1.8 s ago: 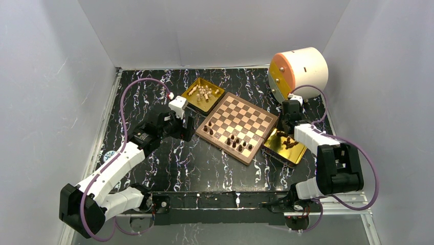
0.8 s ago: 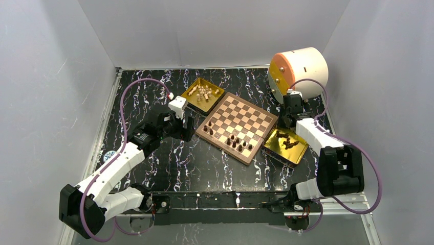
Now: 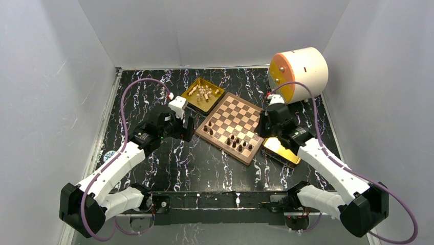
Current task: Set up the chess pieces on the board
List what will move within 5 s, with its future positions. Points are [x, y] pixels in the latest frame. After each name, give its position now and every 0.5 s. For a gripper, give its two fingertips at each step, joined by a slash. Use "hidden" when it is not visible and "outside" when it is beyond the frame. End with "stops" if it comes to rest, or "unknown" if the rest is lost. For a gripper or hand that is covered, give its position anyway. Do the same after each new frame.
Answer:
robot's right gripper: [257, 129]/[259, 129] [247, 151]/[249, 151] [246, 150]/[248, 149] [246, 150]/[248, 150] [246, 151]/[248, 151] [246, 151]/[249, 151] [245, 151]/[250, 150] [243, 150]/[250, 149] [252, 127]/[258, 128] [272, 118]/[277, 120] [279, 122]/[285, 123]

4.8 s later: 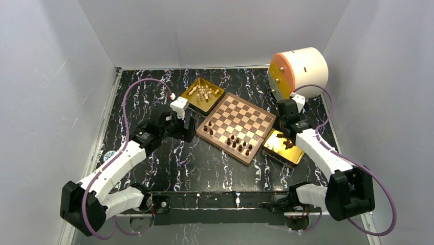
tall dark chess piece: [283, 136] hidden [283, 136] [283, 136] [283, 136] [283, 136] [281, 135] hidden [239, 114] hidden hidden
robot's left gripper: [179, 125]/[196, 132] [183, 126]/[199, 134] [184, 127]/[201, 136] [184, 127]/[201, 136] [184, 127]/[200, 136] [184, 127]/[201, 136] [183, 126]/[199, 135] [182, 126]/[199, 133] [201, 119]/[213, 123] [209, 115]/[219, 118] [214, 116]/[217, 118]
robot's right gripper: [277, 123]/[282, 125] [276, 127]/[283, 126] [278, 137]/[283, 132] [276, 135]/[280, 130] [277, 135]/[281, 130] [278, 135]/[280, 131] [279, 133]/[281, 131] [276, 116]/[277, 115] [243, 108]/[245, 107] [215, 109]/[217, 109] [215, 110]/[216, 110]

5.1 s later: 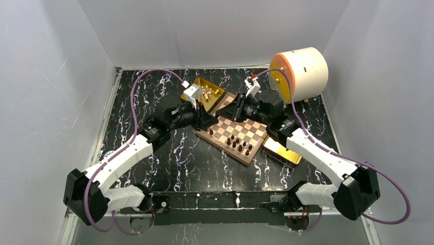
robot's left gripper: [216, 118]/[218, 119] [219, 127]/[221, 128] [200, 118]/[214, 128] [175, 117]/[193, 126] [169, 116]/[188, 125] stops
robot's right gripper: [217, 112]/[218, 112] [221, 123]/[222, 122] [225, 123]/[227, 123] [221, 128]/[222, 127] [217, 132]/[219, 131] [219, 131]/[220, 129] [218, 132]/[220, 131] [219, 134]/[221, 133] [219, 134]/[221, 133] [219, 134]/[222, 133] [221, 136]/[225, 134]

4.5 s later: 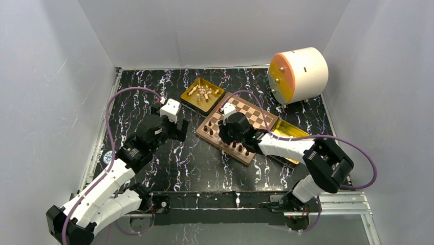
robot's left gripper: [168, 116]/[188, 124] [168, 116]/[188, 124] [171, 118]/[190, 126] [176, 122]/[194, 129] [174, 122]/[192, 130] [174, 122]/[192, 130] [175, 122]/[192, 130] [175, 122]/[192, 130] [175, 122]/[192, 130] [176, 122]/[192, 130] [178, 124]/[194, 132]
robot's right gripper: [219, 134]/[222, 133] [221, 136]/[225, 134] [218, 127]/[224, 124] [235, 125]/[241, 124] [278, 125]/[284, 128] [294, 139]/[299, 144] [295, 137]/[299, 141] [294, 139]/[297, 143] [293, 142]/[295, 145] [296, 135]/[299, 137] [293, 128]/[296, 129]

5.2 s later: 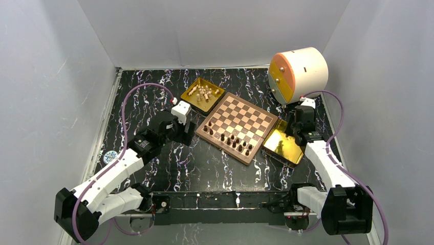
slender dark brown chess piece: [288, 135] hidden hidden hidden [238, 123] [234, 122] [232, 122] [231, 118] [230, 113] [229, 105] [229, 105]
robot's left gripper: [179, 125]/[194, 132] [190, 126]/[203, 132] [209, 119]/[219, 121] [219, 115]/[228, 115] [227, 116]/[234, 114] [229, 119]/[233, 118] [231, 120]/[232, 120] [230, 119]/[231, 118] [223, 108]/[223, 108] [222, 103]/[222, 102] [222, 102]/[222, 101]
robot's right gripper: [287, 127]/[290, 128] [280, 126]/[284, 126] [272, 124]/[275, 123] [251, 122]/[253, 120] [234, 127]/[235, 124] [230, 125]/[232, 122] [230, 124]/[233, 121] [230, 129]/[237, 121] [232, 117]/[239, 116] [234, 109]/[235, 111] [234, 106]/[235, 108]

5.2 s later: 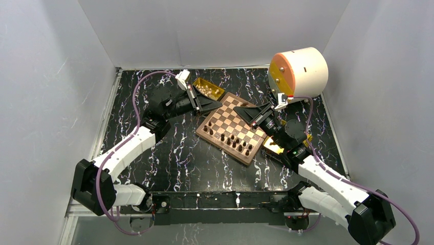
white drum with orange face: [298, 75] [298, 75] [298, 75] [298, 75] [298, 75] [303, 75] [307, 75] [308, 75] [310, 76] [315, 77] [317, 77]
robot's left gripper: [222, 104]/[222, 103] [217, 111]/[219, 110] [191, 118]/[200, 120] [184, 124]/[193, 127] [180, 123]/[191, 126] [182, 124]/[192, 128] stops
robot's right gripper: [235, 107]/[235, 107] [239, 110]/[241, 110] [246, 107]/[251, 107] [247, 94]/[254, 92] [255, 89]/[260, 85] [269, 82]/[274, 79] [270, 83]/[277, 79] [269, 80]/[277, 76] [272, 79]/[280, 77] [272, 79]/[279, 80] [272, 80]/[278, 82]

